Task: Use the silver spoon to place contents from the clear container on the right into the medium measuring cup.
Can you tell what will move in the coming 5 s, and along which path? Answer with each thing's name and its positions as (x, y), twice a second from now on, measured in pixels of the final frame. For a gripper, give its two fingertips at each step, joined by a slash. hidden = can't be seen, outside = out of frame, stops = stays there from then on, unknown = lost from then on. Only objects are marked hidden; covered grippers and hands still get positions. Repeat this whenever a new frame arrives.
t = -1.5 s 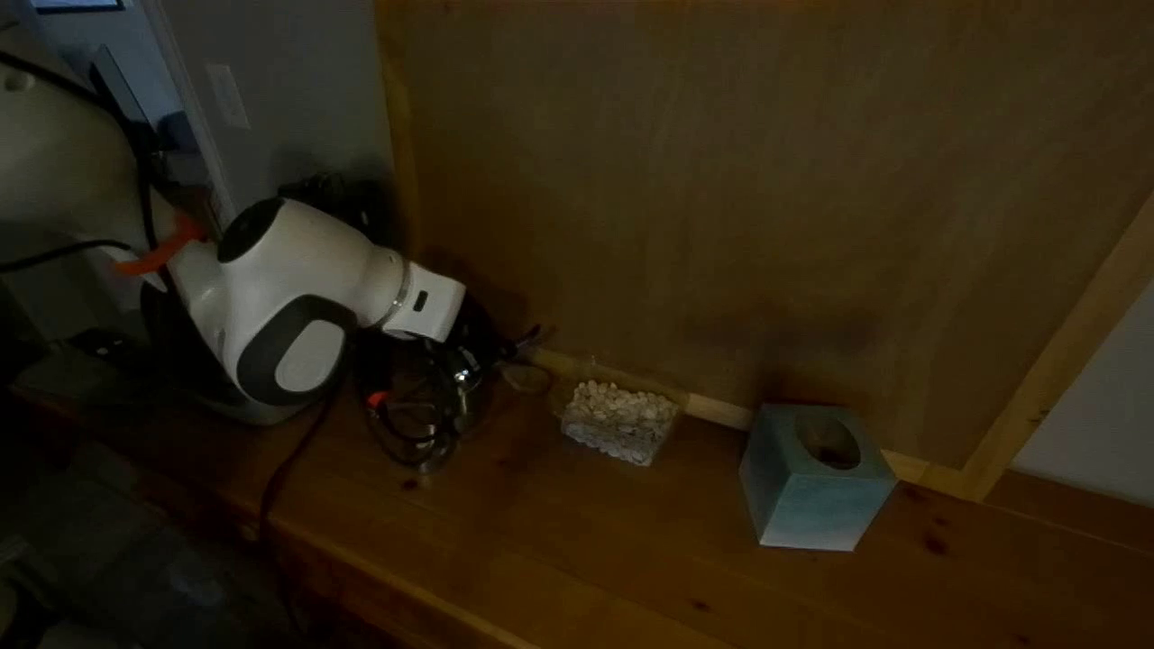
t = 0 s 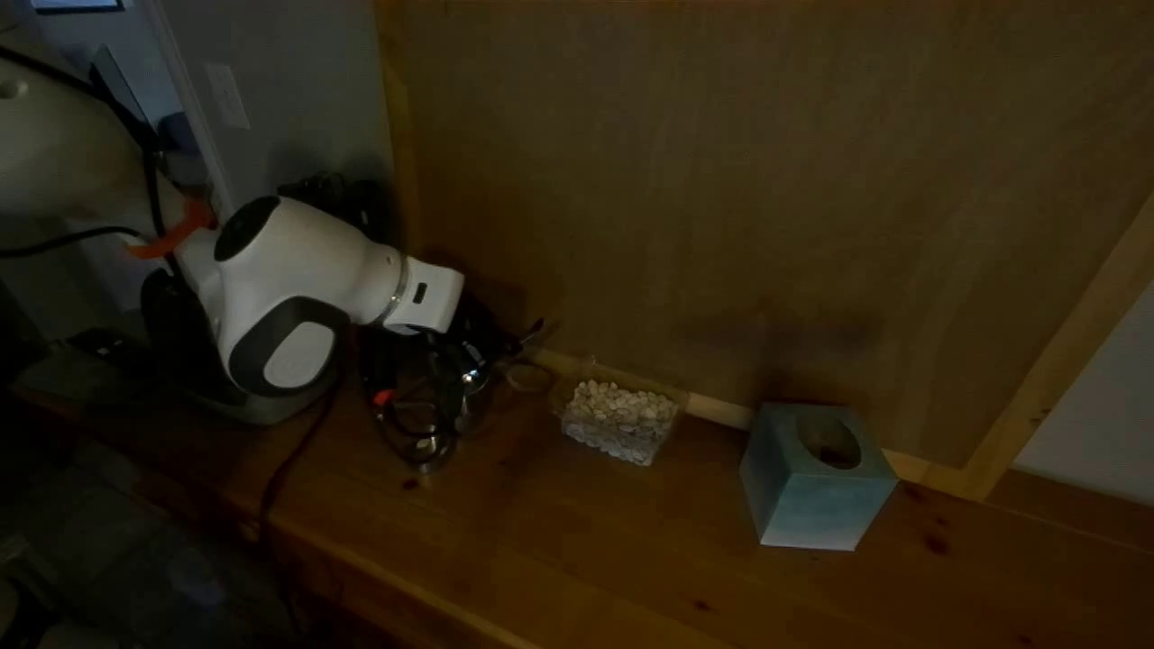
silver spoon: (528, 334) (536, 347) (550, 370) (558, 410) (570, 443) (569, 461) (568, 480) (571, 492) stops
gripper: (514, 349)/(512, 345) (516, 352)/(515, 348) (523, 380)/(523, 375) (530, 421)/(531, 415) (547, 449)/(548, 443) (547, 456)/(548, 450) (551, 479)/(553, 473) (558, 496)/(561, 490) (561, 501)/(575, 475) (564, 517)/(591, 458) (567, 501)/(589, 434)

